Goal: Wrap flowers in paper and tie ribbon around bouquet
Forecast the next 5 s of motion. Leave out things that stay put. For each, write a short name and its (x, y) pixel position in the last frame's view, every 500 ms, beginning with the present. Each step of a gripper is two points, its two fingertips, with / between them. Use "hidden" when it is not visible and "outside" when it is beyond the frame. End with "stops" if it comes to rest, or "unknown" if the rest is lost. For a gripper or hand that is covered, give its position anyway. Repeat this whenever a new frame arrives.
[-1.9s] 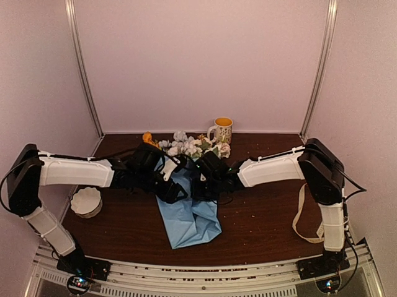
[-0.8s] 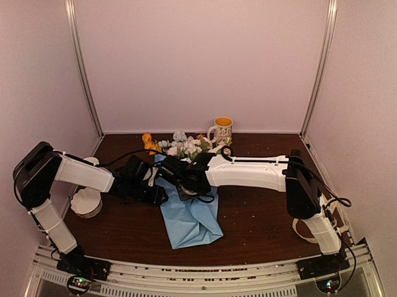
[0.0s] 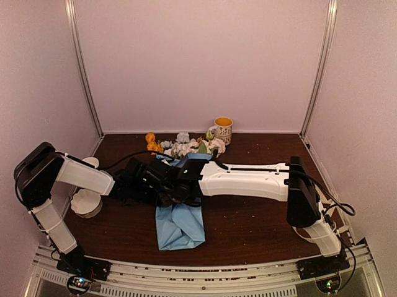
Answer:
robot's left gripper: (161, 198)/(169, 199) (161, 199)/(169, 201) (158, 200)/(168, 202) (154, 197)/(166, 200) (152, 197)/(165, 202) (164, 195)/(171, 198) (173, 197)/(173, 197) (169, 200)/(169, 200) (168, 199)/(168, 199) (168, 197)/(168, 197) (168, 183)/(169, 184)
robot's right gripper: (172, 190)/(173, 189) (174, 201)/(178, 201) (159, 201)/(179, 202) (154, 201)/(173, 203) (152, 204)/(169, 206) (158, 199)/(175, 203) (161, 197)/(179, 201) (159, 210)/(180, 202) (161, 237)/(171, 228) (171, 240)/(172, 238) (185, 243)/(186, 242)

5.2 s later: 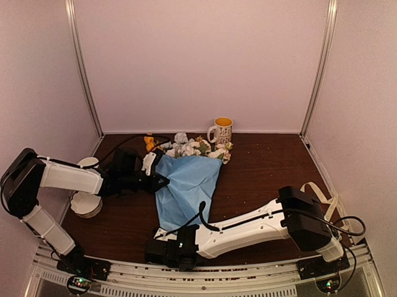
blue wrapping paper: (185, 198) (185, 198) (184, 198) (183, 199) (182, 199) (182, 200) (182, 200) (182, 200) (181, 201) (181, 202) (179, 203)
bunch of artificial flowers: (188, 149) (187, 149) (186, 149) (185, 150) (184, 150) (184, 150) (185, 150) (185, 150) (185, 150) (184, 150) (179, 151)
robot's left gripper: (168, 181)/(168, 182) (165, 180)/(165, 180) (158, 196)/(159, 196) (164, 192)/(164, 192) (164, 192)/(164, 192) (164, 192)/(164, 192) (164, 193)/(165, 193) (164, 193)/(165, 193) (164, 193)/(165, 193) (165, 192)/(165, 192) (146, 191)/(160, 193)
robot's right gripper: (186, 243)/(187, 242) (187, 244)/(187, 243) (187, 245)/(187, 245) (184, 253)/(185, 252) (162, 241)/(174, 228) (176, 232)/(177, 231) (176, 243)/(176, 242) (173, 263)/(181, 250) (197, 209)/(218, 209) (191, 206)/(192, 207) (190, 206)/(191, 206)

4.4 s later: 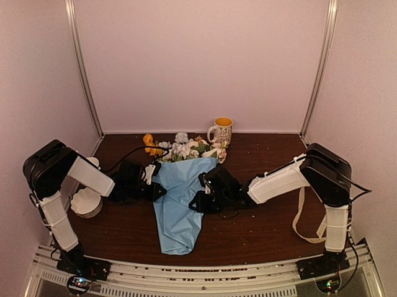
blue wrapping paper: (181, 202) (179, 203) (177, 205) (177, 207) (177, 209) (177, 209) (176, 210) stops
bunch of artificial flowers: (185, 150) (180, 151) (174, 152) (170, 154) stops
cream printed ribbon: (315, 215) (315, 215) (315, 215) (315, 215) (315, 215) (315, 216) (311, 187) (298, 142) (288, 167) (278, 192) (270, 209)
robot's left gripper: (165, 193)/(165, 193) (150, 191)/(162, 193) (150, 198)/(165, 196) (161, 203)/(162, 202) (160, 204)/(160, 204) (159, 205)/(160, 205) (159, 205)/(159, 205) stops
robot's right gripper: (190, 207)/(194, 207) (190, 206)/(191, 206) (189, 209)/(190, 209) (188, 211)/(189, 211) (212, 199)/(221, 200) (281, 215)/(303, 222) (279, 204)/(280, 204) outside (313, 137)/(313, 137) (277, 167)/(303, 168) (196, 204)/(218, 203)

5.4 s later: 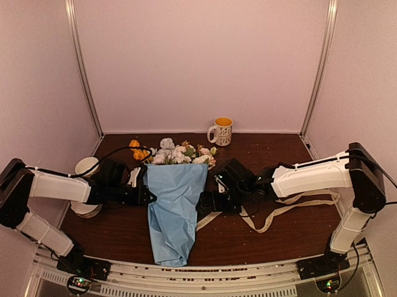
blue wrapping paper: (175, 210) (174, 211) (176, 214) (175, 213) (173, 209) (170, 205) (172, 204) (173, 203) stops
bunch of artificial flowers: (174, 155) (174, 155) (170, 156) (167, 154) (166, 152) (165, 149) stops
cream printed ribbon: (270, 209) (270, 209) (270, 209) (270, 209) (270, 209) (270, 209) (270, 209) (270, 209) (269, 212) (261, 218) (248, 221)
robot's left gripper: (156, 199)/(156, 199) (156, 199)/(157, 199) (163, 204)/(163, 204) (164, 200)/(167, 200) (166, 186)/(172, 194) (203, 220)/(207, 234) (196, 214)/(204, 229) (200, 222)/(204, 231) (200, 228)/(201, 229) (174, 264)/(174, 264) (143, 244)/(143, 245)
robot's right gripper: (196, 209)/(219, 209) (179, 209)/(199, 212) (175, 207)/(186, 209) (184, 204)/(185, 204) (183, 197)/(184, 197) (181, 196)/(182, 196) (182, 195)/(183, 195) (185, 194)/(186, 194) stops

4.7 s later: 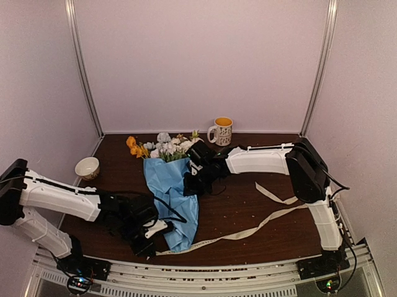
blue wrapping paper: (174, 202) (176, 201) (177, 203) (178, 205) (178, 205) (180, 204) stops
cream printed ribbon: (254, 222) (243, 220) (224, 210) (209, 201) (216, 204) (225, 208) stops
robot's left gripper: (154, 255)/(154, 255) (136, 227)/(136, 227) (118, 167)/(119, 167) (84, 112)/(85, 112) (165, 136)/(166, 136) (179, 197)/(180, 197) (182, 199)/(182, 199) (182, 199)/(183, 199) (182, 199)/(182, 199) (179, 198)/(179, 198) (175, 199)/(175, 199)
robot's right gripper: (186, 195)/(187, 195) (187, 193)/(188, 193) (189, 197)/(190, 197) (190, 198)/(191, 198) (190, 198)/(191, 199) (187, 200)/(195, 202) (220, 181)/(244, 186) (268, 198)/(290, 195) (276, 206)/(276, 206) (263, 170)/(272, 169) (281, 193)/(296, 203)

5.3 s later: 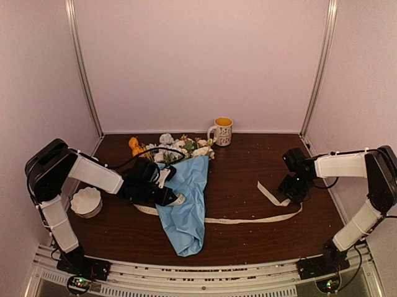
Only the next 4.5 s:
cream printed ribbon: (226, 209) (217, 204) (177, 182) (189, 196) (187, 197) (184, 198) stops
robot's left gripper: (175, 199)/(175, 199) (176, 199)/(176, 199) (176, 199)/(177, 199) (173, 197)/(173, 197) (164, 186)/(164, 186) (158, 182)/(158, 182) (156, 176)/(157, 176) (154, 164)/(155, 164) (161, 168)/(162, 168) (147, 165)/(158, 168)
robot's right gripper: (281, 193)/(290, 201) (265, 160)/(266, 160) (172, 128)/(172, 128) (174, 161)/(174, 161) (162, 171)/(163, 171) (148, 174)/(158, 180) (154, 167)/(164, 176) (159, 168)/(167, 177) (160, 173)/(163, 176) (161, 174)/(161, 174)

